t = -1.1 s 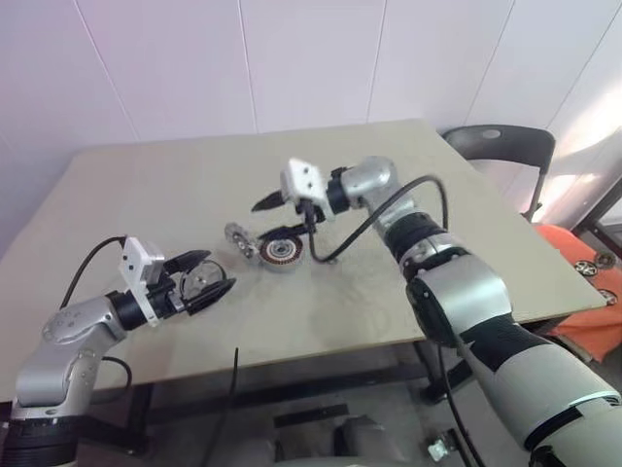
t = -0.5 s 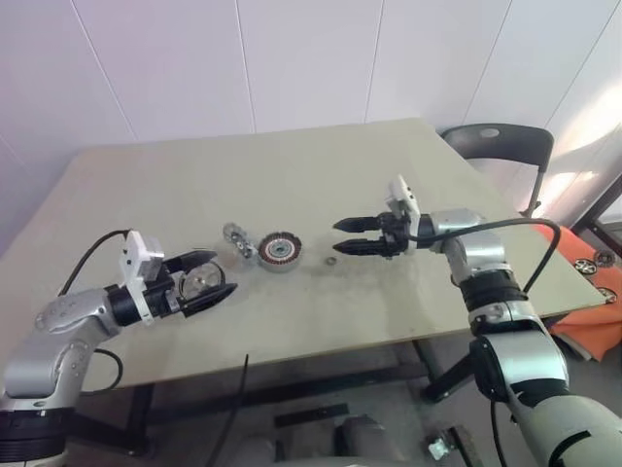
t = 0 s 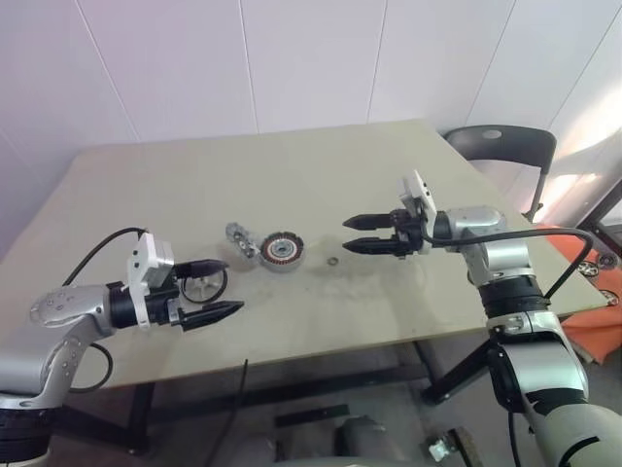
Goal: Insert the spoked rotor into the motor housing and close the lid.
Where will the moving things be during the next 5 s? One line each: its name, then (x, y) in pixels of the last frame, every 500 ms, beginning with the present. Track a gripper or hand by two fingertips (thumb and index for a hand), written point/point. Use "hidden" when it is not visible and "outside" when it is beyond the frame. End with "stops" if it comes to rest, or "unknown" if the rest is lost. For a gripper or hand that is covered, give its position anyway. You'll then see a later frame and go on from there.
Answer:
motor housing with hinged lid: (269, 249) (269, 249) (269, 249) (269, 249) (270, 249) (272, 247) (279, 238) (283, 234) stops
small metal ring: (333, 261) (333, 261) (333, 261) (333, 261) (333, 261) (333, 261) (333, 261) (333, 261) hidden hidden (362, 268)
left gripper: (229, 265)/(245, 304) (220, 271)/(234, 310) (207, 258)/(223, 297) (217, 254)/(233, 290) (222, 255)/(238, 289) (219, 259)/(235, 293) (218, 259)/(235, 293) (218, 258)/(235, 292) (218, 257)/(236, 291) (220, 254)/(238, 288) (221, 252)/(239, 286)
right gripper: (342, 224)/(342, 245) (343, 236)/(346, 259) (344, 245)/(348, 270) (338, 243)/(342, 267) (337, 242)/(340, 265) (337, 239)/(340, 261) (338, 239)/(340, 261) (340, 242)/(342, 263) (341, 244)/(342, 265) (339, 243)/(340, 264) (336, 240)/(337, 263)
human hand: outside outside outside outside (312, 250)/(284, 243) (310, 248)/(299, 240) (311, 255)/(303, 252) (302, 266)/(295, 265) (325, 265)/(317, 264) (396, 245)/(381, 242) (534, 237)/(511, 236)

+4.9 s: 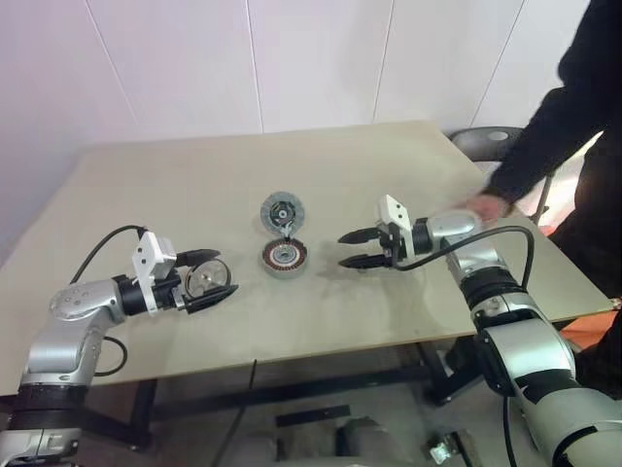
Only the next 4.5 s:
left gripper: (221, 252)/(239, 286) (230, 252)/(246, 286) (241, 251)/(255, 287) (242, 250)/(256, 286) (237, 248)/(252, 284) stops
right gripper: (337, 241)/(338, 263) (341, 243)/(343, 266) (347, 246)/(351, 269) (349, 246)/(354, 270) (350, 246)/(354, 269) (348, 245)/(353, 269) (352, 252)/(357, 276) (349, 243)/(354, 268) (327, 239)/(331, 265) (334, 235)/(336, 260)

